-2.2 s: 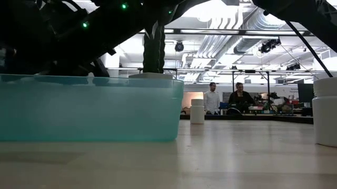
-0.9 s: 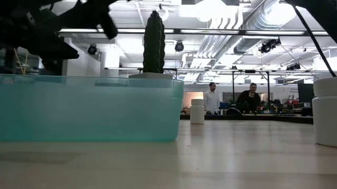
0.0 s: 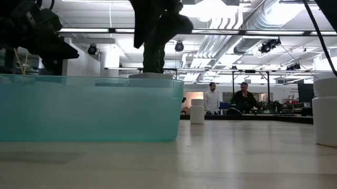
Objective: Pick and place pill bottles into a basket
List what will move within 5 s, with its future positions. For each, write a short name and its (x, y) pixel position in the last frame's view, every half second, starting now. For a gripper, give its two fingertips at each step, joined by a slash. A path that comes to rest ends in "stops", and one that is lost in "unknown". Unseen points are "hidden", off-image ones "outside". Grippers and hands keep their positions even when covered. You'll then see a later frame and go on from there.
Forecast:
robot's right gripper: (137, 48)/(150, 55) (182, 63)/(194, 63) (187, 65)/(199, 63) (187, 55)/(198, 53) (192, 33)/(203, 34) (198, 11)/(208, 15) (240, 25)/(249, 28) (270, 59)/(279, 62) (263, 66)/(269, 71) (245, 87)/(249, 92) (201, 83)/(210, 87)

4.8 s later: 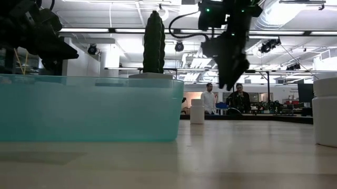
robot's right gripper: (220, 89)/(227, 91) (191, 79)/(202, 83) (187, 93)/(201, 96) (189, 95)/(203, 98) (189, 102)/(203, 105) (190, 102)/(202, 104) (195, 103)/(198, 104) (195, 104)/(197, 104) (185, 100)/(198, 103) (182, 98)/(196, 102) (180, 104)/(194, 108)

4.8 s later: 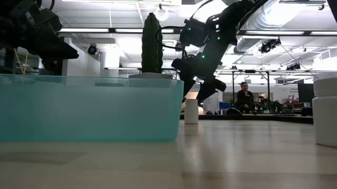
small white pill bottle: (191, 111) (191, 111) (190, 111) (192, 111) (195, 100) (197, 80) (196, 65) (195, 53) (171, 33) (139, 25) (123, 28)
robot's right gripper: (179, 101)/(194, 106) (181, 104)/(193, 108) (183, 105)/(190, 107) (186, 106)/(193, 108) (191, 99)/(197, 100) (190, 75)/(197, 76) (189, 60)/(196, 61) (187, 47)/(196, 50) (169, 19)/(180, 27) (132, 10)/(145, 23) (114, 4)/(126, 19)

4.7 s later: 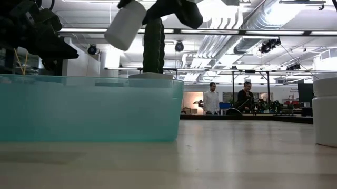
small white pill bottle: (126, 25) (121, 30) (117, 35) (113, 40) (110, 64) (105, 82) (101, 89) hidden hidden hidden hidden
robot's right gripper: (121, 10)/(134, 24) outside/(122, 13) outside/(112, 7) (106, 27)/(117, 36) (105, 49)/(117, 56) (94, 70)/(106, 76) (92, 76)/(105, 82) (90, 88)/(103, 92) (89, 94)/(103, 99) (86, 93)/(101, 98) (84, 92)/(103, 99)

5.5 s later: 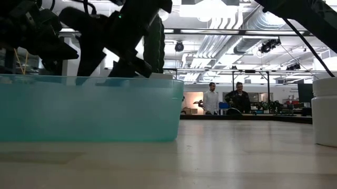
robot's right gripper: (79, 85)/(101, 93) (81, 54)/(100, 66) (119, 29)/(133, 38) (182, 12)/(189, 19) outside outside outside outside (322, 4)/(320, 19) outside outside

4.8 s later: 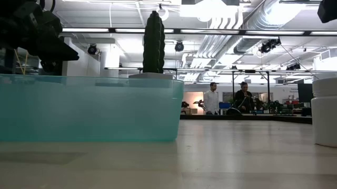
robot's right gripper: outside outside outside outside outside outside outside/(330, 62) (324, 71)/(314, 78) (336, 78)/(327, 88) outside outside/(328, 87)

